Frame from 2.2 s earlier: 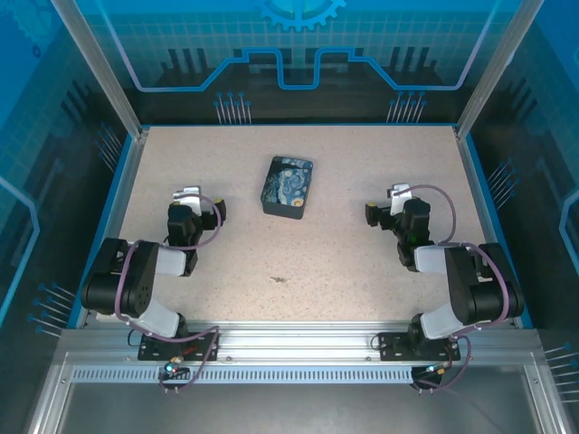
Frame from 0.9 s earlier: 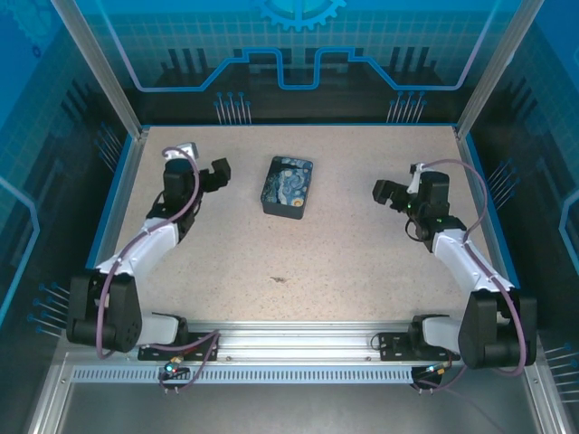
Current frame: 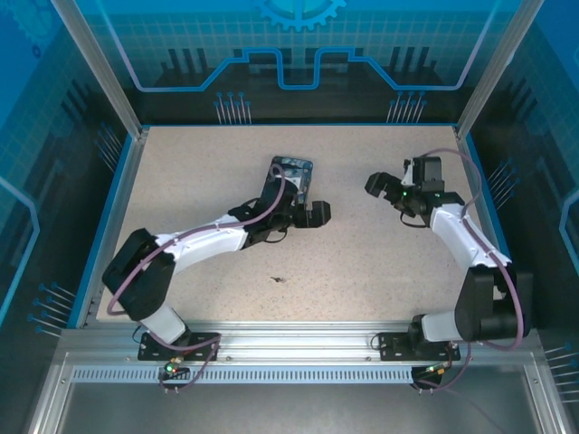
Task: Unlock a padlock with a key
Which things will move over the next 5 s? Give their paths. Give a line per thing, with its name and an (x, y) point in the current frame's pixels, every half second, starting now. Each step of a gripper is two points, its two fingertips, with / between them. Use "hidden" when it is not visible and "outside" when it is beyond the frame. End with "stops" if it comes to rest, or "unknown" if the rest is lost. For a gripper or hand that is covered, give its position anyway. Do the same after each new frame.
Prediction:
Starry Night tin box: (287, 187) (287, 187) (302, 187) (313, 187) (315, 189) (317, 190) (318, 194) (318, 197) (318, 201) (314, 203) (308, 205)
small metal padlock: hidden hidden hidden hidden hidden (300, 204) (304, 209) (308, 216) (312, 222) (311, 226) (308, 229)
robot's left gripper: (295, 205)/(324, 204) (251, 178)/(280, 171) (268, 189)/(296, 183) (307, 200)/(335, 198) (275, 155)/(303, 148) (288, 159)/(313, 152) (291, 183)/(314, 173) (286, 179)/(310, 169) (292, 185)/(315, 176) (273, 210)/(297, 199) (277, 202)/(300, 191)
robot's right gripper: (375, 182)/(399, 198) (366, 181)/(390, 197) (369, 181)/(394, 198) (360, 150)/(382, 167) (361, 181)/(381, 201) (356, 180)/(374, 202) (344, 181)/(361, 203) (341, 177)/(359, 198) (334, 177)/(354, 196) (312, 182)/(334, 198) (318, 180)/(340, 197)

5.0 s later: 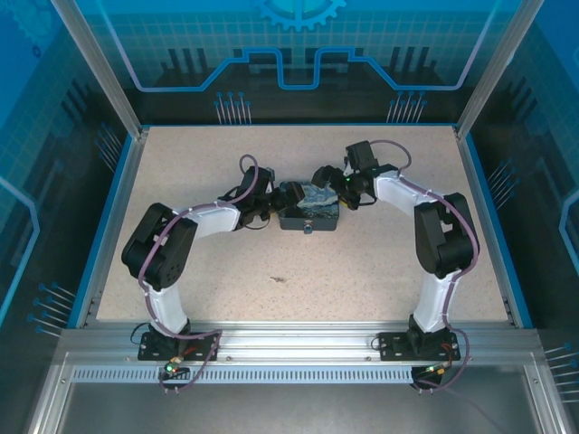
robot's left gripper: (277, 202)/(300, 191) (257, 199)/(281, 187) (226, 219)/(248, 201) (213, 223)/(232, 202) (212, 225)/(229, 203) (212, 226)/(229, 204) (215, 228)/(231, 206) (248, 240)/(268, 222) (261, 234)/(281, 217) stops
robot's right gripper: (318, 180)/(340, 197) (328, 188)/(351, 200) (285, 269)/(299, 260) (276, 282)/(285, 271) (278, 280)/(284, 273) (278, 274)/(278, 274) (285, 268)/(285, 268) (303, 263)/(303, 263) (306, 272)/(315, 267) stops

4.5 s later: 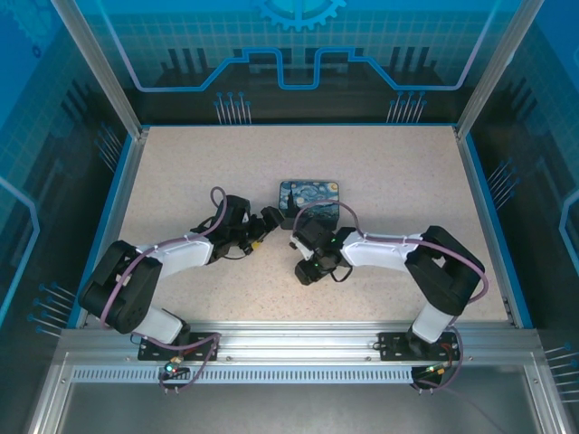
small keys on a ring: hidden hidden hidden hidden (320, 258) (322, 256) (324, 256) (325, 256) (320, 246) (312, 224) (307, 209)
robot's left gripper: (260, 234)/(280, 216) (261, 234)/(280, 216) (261, 233)/(280, 215) (262, 232)/(282, 214) (283, 235)/(298, 221) (313, 240)/(320, 232) (318, 240)/(324, 235) (321, 238)/(323, 237) (320, 236)/(321, 235) (310, 207)/(311, 207) (302, 190)/(302, 190)
robot's right gripper: (303, 272)/(313, 266) (305, 270)/(313, 266) (307, 265)/(307, 265) (320, 258)/(320, 258) (321, 250)/(322, 250) (323, 249)/(324, 249) (325, 248)/(325, 248) (325, 248)/(326, 248) (323, 241)/(338, 239) (332, 220)/(358, 224) (326, 188)/(341, 200)

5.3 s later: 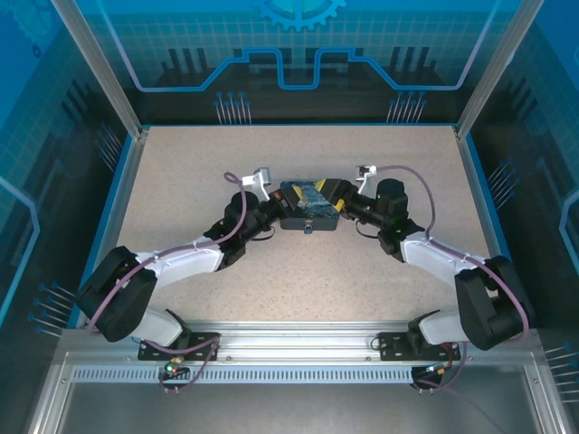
robot's left gripper: (295, 185)/(296, 185) (289, 177)/(289, 177) (288, 175)/(288, 175) (286, 176)/(286, 175) (284, 176)/(284, 176) (283, 180)/(283, 180) stops
robot's right gripper: (321, 179)/(328, 191) (306, 179)/(308, 185) (301, 180)/(303, 184) (299, 183)/(299, 184) (299, 183)/(299, 183) (299, 184)/(299, 185) (298, 183)/(299, 186) (296, 185)/(297, 189) stops

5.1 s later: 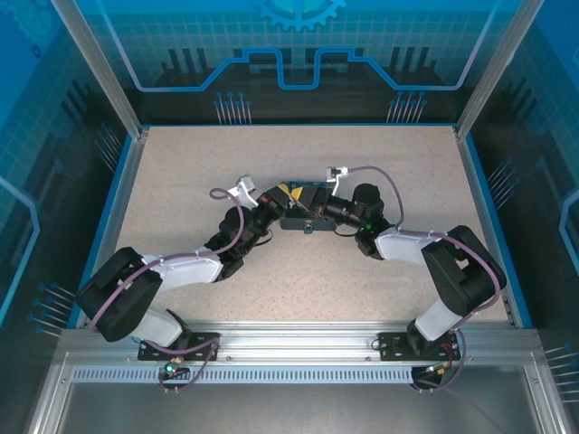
robot's left gripper: (281, 183)/(281, 183) (280, 182)/(280, 182) (279, 179)/(279, 179) (277, 178)/(277, 177) (277, 178)/(277, 178) (277, 178)/(277, 178) (270, 173)/(275, 167) (289, 180)/(294, 176) (295, 182)/(298, 179) (298, 181)/(298, 181) (294, 185)/(294, 185)
robot's right gripper: (295, 187)/(296, 189) (300, 180)/(303, 187) (298, 179)/(300, 183) (291, 183)/(292, 186) (289, 183)/(289, 185) (290, 184)/(290, 184) (300, 185)/(300, 185) (302, 188)/(302, 188) (302, 188)/(302, 188) (302, 187)/(302, 187) (306, 181)/(307, 189)

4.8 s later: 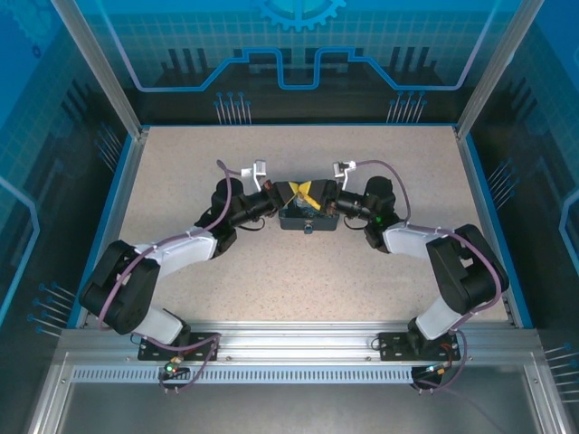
small keys on a ring: (299, 194) (295, 196) (290, 194) (287, 194) (285, 196) (284, 196) (284, 196) (282, 197) stops
robot's left gripper: (296, 183)/(297, 182) (289, 185)/(289, 185) (283, 181)/(283, 181) (280, 181)/(280, 180) (278, 182)/(278, 182) (277, 182)/(277, 182) (276, 182)/(276, 182) (275, 182)/(275, 182) (273, 184)/(273, 183) stops
robot's right gripper: (303, 182)/(304, 189) (304, 179)/(305, 186) (296, 183)/(297, 189) (289, 190)/(290, 194) (289, 186)/(289, 189) (288, 185)/(289, 188) (287, 187)/(287, 189) (287, 188)/(287, 188) (286, 188)/(286, 188) (285, 187)/(286, 192) (281, 189)/(282, 193)

